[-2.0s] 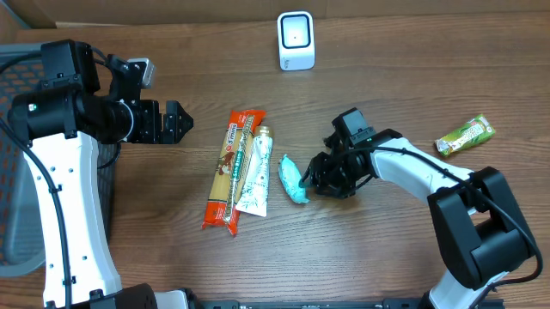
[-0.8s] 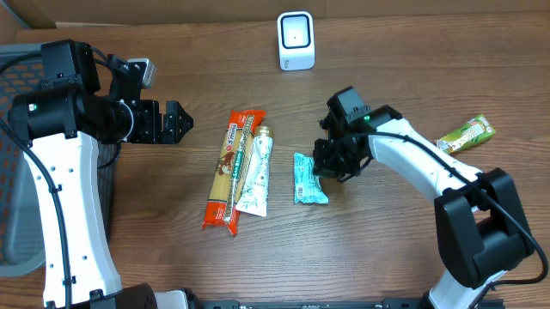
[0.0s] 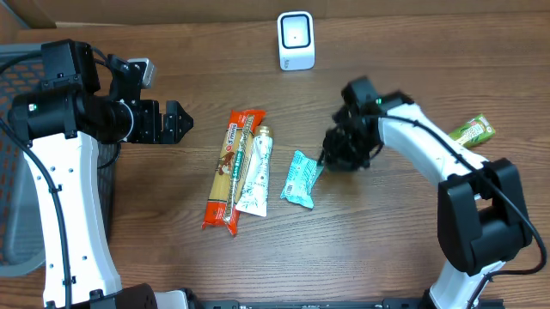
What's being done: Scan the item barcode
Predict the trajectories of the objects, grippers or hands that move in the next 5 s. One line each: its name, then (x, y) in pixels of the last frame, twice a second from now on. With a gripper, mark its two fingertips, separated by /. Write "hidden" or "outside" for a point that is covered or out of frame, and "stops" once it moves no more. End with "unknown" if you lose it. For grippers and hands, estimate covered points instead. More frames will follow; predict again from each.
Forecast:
teal snack packet: (302, 179) (299, 185) (312, 185) (323, 176) (327, 173) (327, 173) (317, 163) (316, 148) (317, 134) (305, 135) (306, 132)
right gripper: (320, 163)/(326, 167) (302, 182)/(308, 185) (296, 177)/(317, 185) (310, 156)/(325, 162) (318, 158)/(332, 161) (320, 156)/(332, 160) (322, 148)/(331, 152) (332, 136)/(338, 140) (336, 127)/(342, 130) (319, 131)/(323, 134) (320, 129)/(324, 131)

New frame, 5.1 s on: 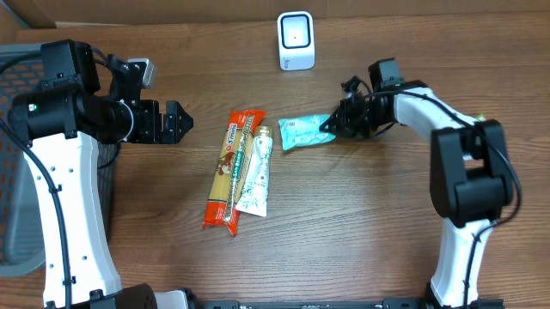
teal snack packet: (307, 131) (322, 85) (343, 26) (305, 5) (302, 9) (299, 14) (302, 19) (302, 26) (342, 57) (416, 91) (441, 106)
right gripper: (321, 128)/(325, 130) (337, 84)/(341, 88) (353, 34)/(356, 39) (302, 8)/(308, 9) (301, 10)/(305, 13) (299, 12)/(303, 17) (302, 17)/(305, 22) (302, 23)/(305, 28) (343, 54)/(347, 61) (418, 88)/(421, 94) (447, 97)/(455, 111)

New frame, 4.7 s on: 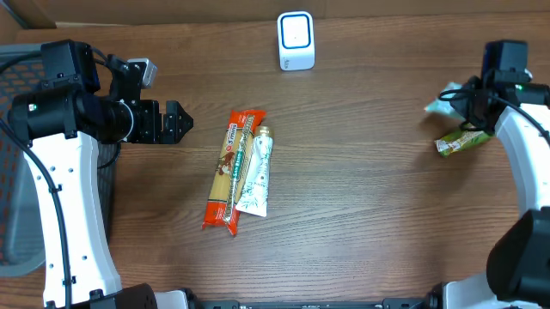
teal snack packet: (450, 103) (435, 108) (435, 108) (435, 108) (435, 108) (435, 108) hidden (435, 108) stops
white tube with gold cap: (257, 173) (257, 173) (257, 173) (257, 173) (257, 173) (257, 173) (257, 173) (259, 173) (267, 172) (285, 174) (285, 174)
right gripper: (452, 100)/(455, 106) (444, 95)/(455, 115) (436, 64)/(445, 84) (433, 68)/(443, 88) (427, 72)/(438, 92) (396, 83)/(408, 101) (301, 116)/(311, 126) (269, 140)/(277, 147) (269, 160)/(277, 159) (290, 163)/(297, 164) (287, 156)/(294, 158)

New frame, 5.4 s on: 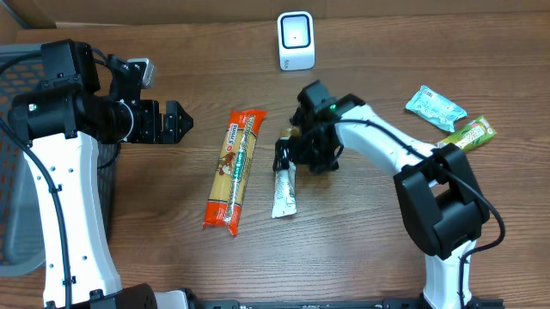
white tube with gold cap: (285, 174) (288, 174) (295, 153) (300, 130) (303, 123) (309, 116) hidden hidden (320, 17) hidden hidden
right gripper: (275, 168)/(286, 167) (281, 180)/(289, 178) (290, 161)/(296, 162) (294, 141)/(300, 144) (296, 137)/(302, 141) (301, 132)/(307, 136) (303, 90)/(309, 94) (301, 20)/(308, 22) (311, 12)/(317, 16) (313, 23)/(319, 27) (312, 32)/(317, 36)

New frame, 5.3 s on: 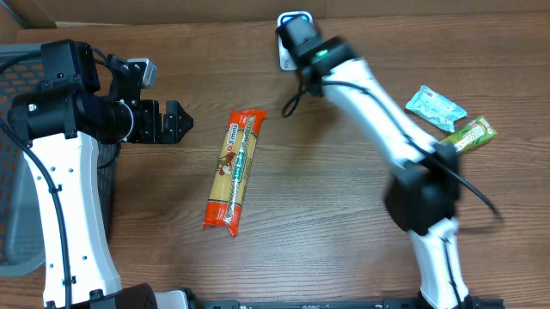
teal snack packet: (435, 108) (435, 108) (433, 106) (423, 98) stops
orange spaghetti pack: (234, 172) (234, 172) (234, 172) (234, 172) (234, 172) (234, 172) (257, 171) (286, 170) (297, 170) (304, 169) (304, 170)
right gripper: (311, 39)/(316, 42) (439, 88)/(445, 93) (449, 118)/(456, 123) (396, 75)/(413, 86) (267, 123)/(277, 135) (224, 170)/(244, 167) (245, 171)/(269, 167) (276, 162)/(302, 160) (277, 173)/(293, 171) (281, 185)/(294, 170) (287, 187)/(299, 167)

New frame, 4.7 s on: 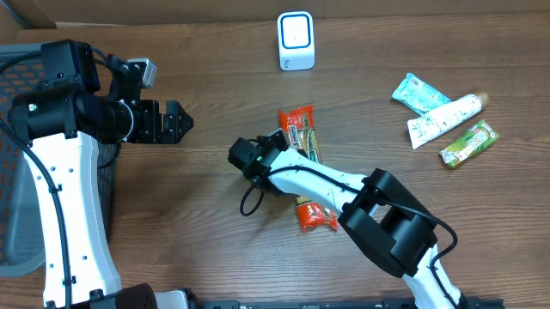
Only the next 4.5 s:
orange spaghetti pack: (307, 168) (302, 172) (255, 165) (287, 170) (287, 170) (289, 169) (291, 167) (293, 164) (299, 151) (304, 137)
right gripper: (285, 189)/(299, 167) (287, 185)/(299, 168) (252, 163)/(263, 170) (292, 162)/(302, 166) (316, 151)/(324, 154) (305, 171)/(322, 171) (294, 191)/(319, 188) (284, 200)/(315, 196) (282, 164)/(304, 167) (281, 129)/(293, 137)

